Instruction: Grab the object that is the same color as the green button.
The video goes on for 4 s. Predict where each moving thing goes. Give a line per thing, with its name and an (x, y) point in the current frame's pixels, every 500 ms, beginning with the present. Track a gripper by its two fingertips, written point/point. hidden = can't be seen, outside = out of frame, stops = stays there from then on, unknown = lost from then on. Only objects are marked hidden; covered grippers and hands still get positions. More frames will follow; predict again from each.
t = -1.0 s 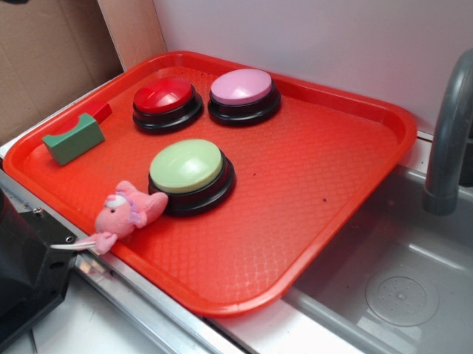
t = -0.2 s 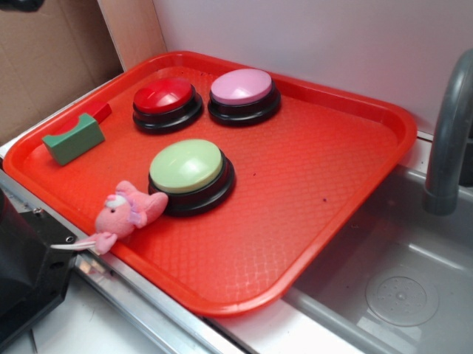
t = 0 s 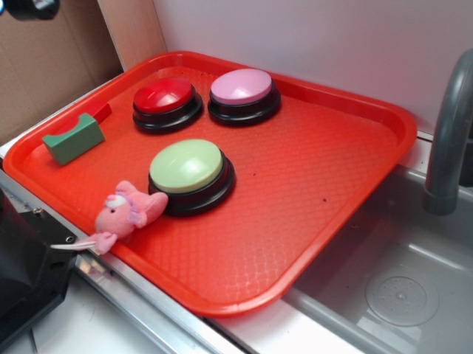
green arch block: (74, 139) (74, 139) (74, 139) (74, 139) (73, 140) (73, 140) (74, 142) (82, 115) (95, 69)
robot's right gripper: (1, 18)/(46, 19) (11, 61)/(58, 55) (19, 91)/(65, 87) (42, 117)/(86, 116) (62, 136)/(104, 136) (77, 139)/(110, 140) (83, 141)/(103, 141) (81, 118)/(103, 116) (109, 69)/(130, 67)

